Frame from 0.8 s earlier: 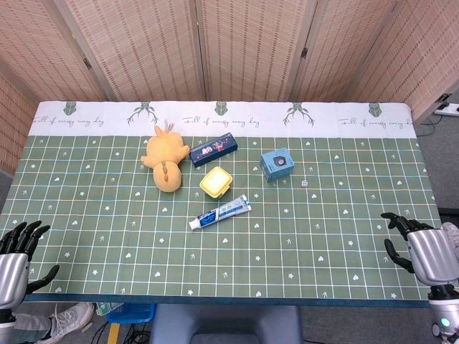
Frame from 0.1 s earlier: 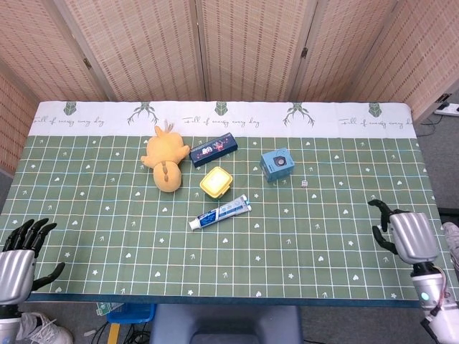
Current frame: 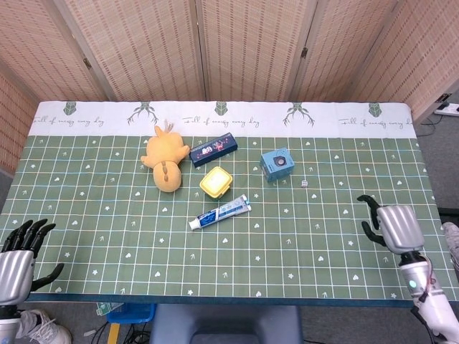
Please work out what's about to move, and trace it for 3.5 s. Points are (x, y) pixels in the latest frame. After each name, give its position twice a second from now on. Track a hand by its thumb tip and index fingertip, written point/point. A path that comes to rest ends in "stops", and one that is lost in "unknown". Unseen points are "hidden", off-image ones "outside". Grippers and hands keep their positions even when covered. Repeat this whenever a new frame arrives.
small white die: (304, 184) (304, 184) (304, 184) (304, 184) (298, 188) (299, 188) (285, 193) (260, 202)
left robot hand: (62, 264)/(54, 225) (56, 268)/(47, 229) (53, 269)/(44, 229) stops
right robot hand: (364, 223)/(358, 199) (329, 195)/(325, 176) (308, 188)/(306, 176) (302, 186)/(302, 178) (296, 191)/(295, 184) (297, 192)/(296, 184) (305, 193)/(301, 172) (313, 194)/(307, 157)

